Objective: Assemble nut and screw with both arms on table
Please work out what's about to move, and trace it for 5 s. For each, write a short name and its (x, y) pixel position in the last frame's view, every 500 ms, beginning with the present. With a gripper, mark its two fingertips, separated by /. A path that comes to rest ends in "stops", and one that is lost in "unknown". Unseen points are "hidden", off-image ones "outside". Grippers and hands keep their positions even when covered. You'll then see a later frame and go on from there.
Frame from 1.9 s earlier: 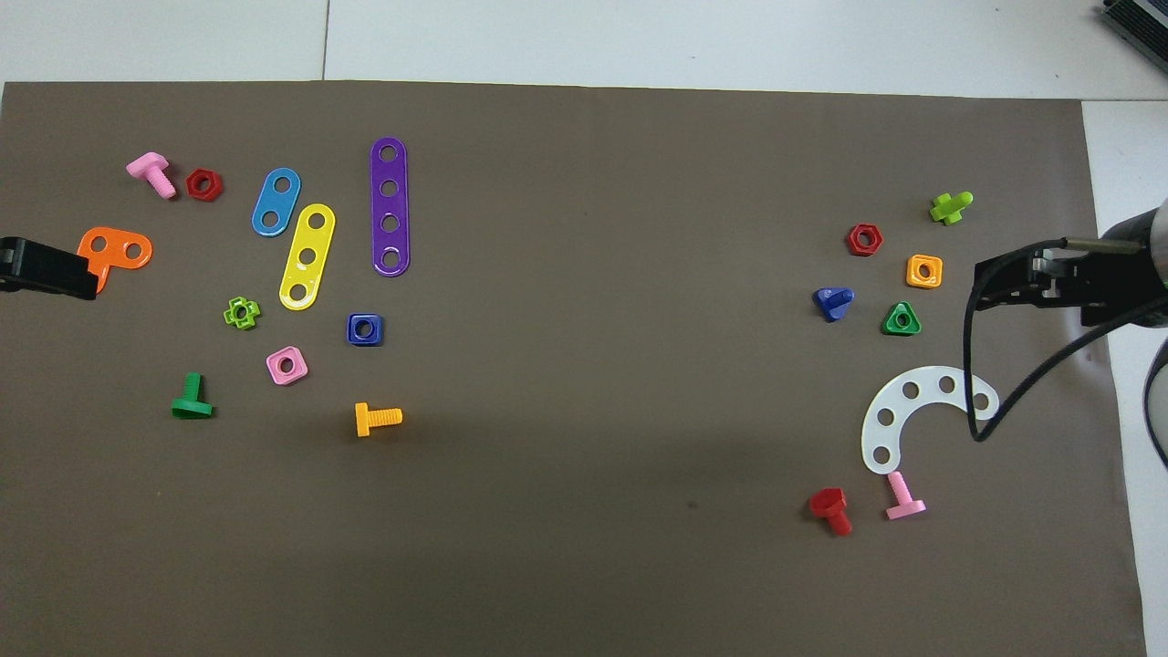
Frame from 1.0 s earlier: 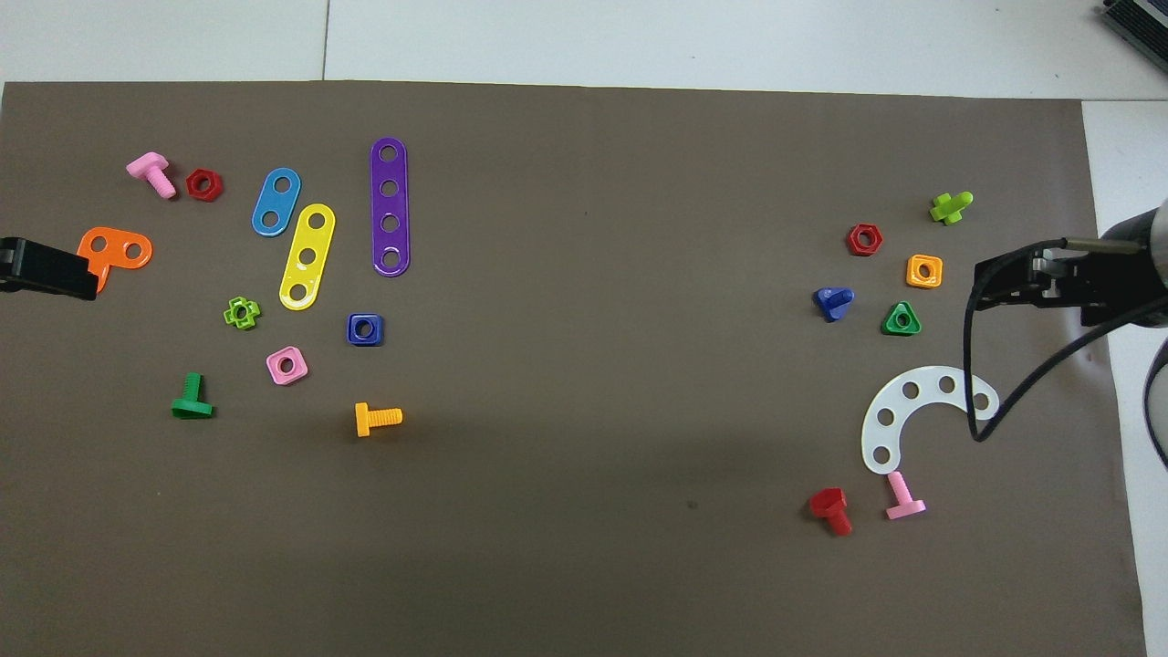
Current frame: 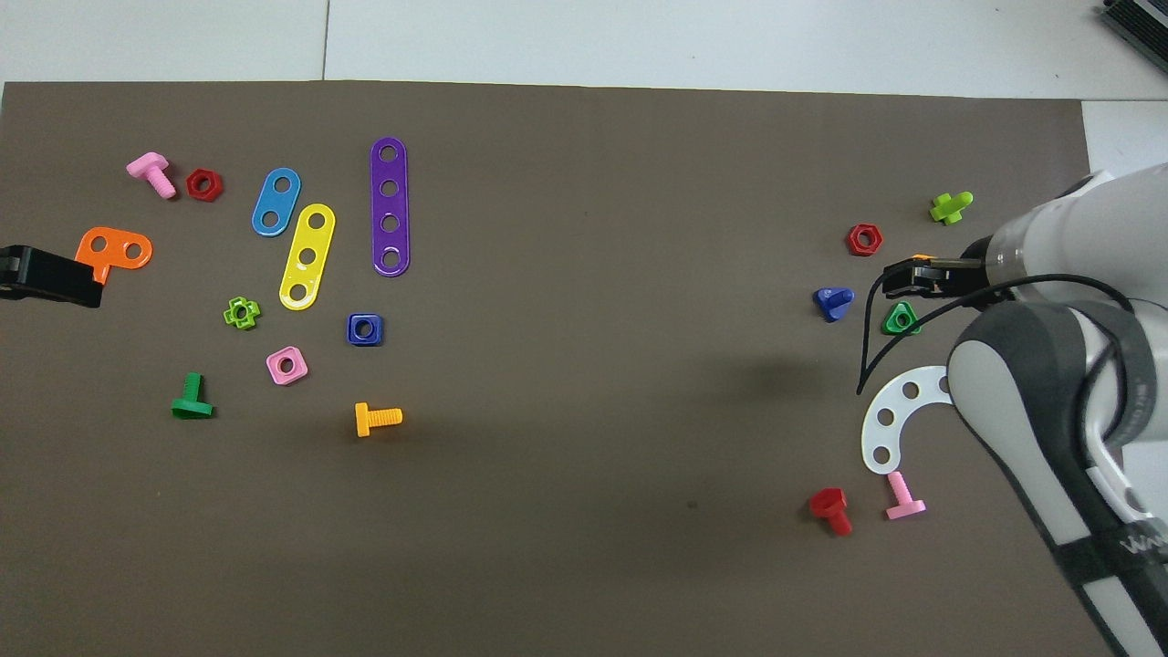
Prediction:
blue screw: (834, 303) (834, 303) (834, 303) (834, 303) (834, 303) (799, 299) (712, 307) (610, 339) hidden (586, 341) hidden
blue square nut: (365, 330) (365, 330) (365, 330) (365, 330) (365, 330) (365, 330) (365, 330) (365, 330) (360, 320) (407, 312) hidden
robot's left gripper: (81, 289)/outside (125, 309)/(23, 302) (242, 305)/(156, 306) (342, 298)/(271, 305) (367, 300)/(311, 307) (387, 317)/(336, 321) (384, 325)/(337, 325) (371, 329)/(341, 327) (371, 309)/(339, 307) (483, 324)/(450, 328) (591, 347)/(559, 355)
robot's right gripper: (947, 293)/(879, 287) (897, 280)/(840, 276) (874, 293)/(824, 290) (856, 293)/(824, 291) (844, 294)/(831, 293) (811, 288)/(798, 287) (689, 306)/(675, 303) (608, 332)/(595, 329) (605, 340)/(573, 333) (725, 291)/(657, 269) (917, 268)/(837, 247)

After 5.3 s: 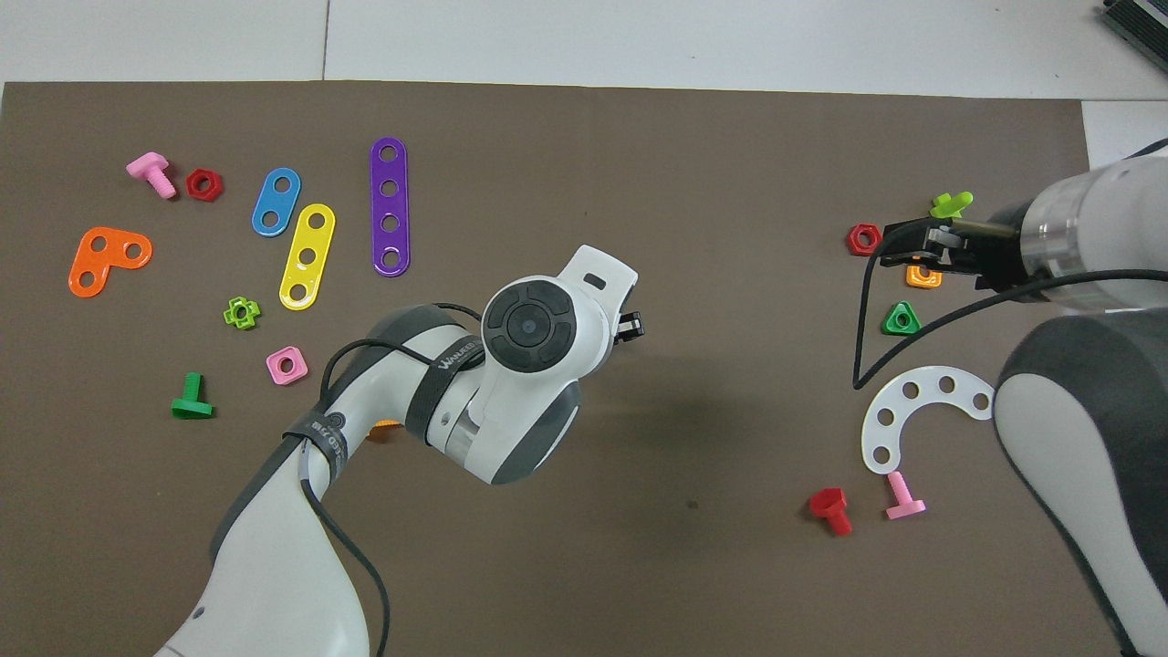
robot's left gripper: (606, 334)/(575, 343) (600, 327)/(569, 336) (600, 334)/(569, 343) (602, 355)/(572, 362) (616, 340)/(557, 356) (524, 268)/(453, 283) (314, 272)/(237, 272) (195, 284)/(106, 283) (152, 286)/(52, 284) (136, 261)/(32, 259) (99, 242)/outside
robot's right gripper: (973, 278)/(886, 257) (1031, 269)/(933, 258) (1026, 278)/(929, 270) (1024, 280)/(927, 272) (1022, 282)/(925, 274) (1020, 282)/(924, 274) (1018, 283)/(922, 275) (1018, 285)/(921, 276) (1035, 289)/(935, 279) (1052, 291)/(950, 280) (1053, 298)/(951, 288)

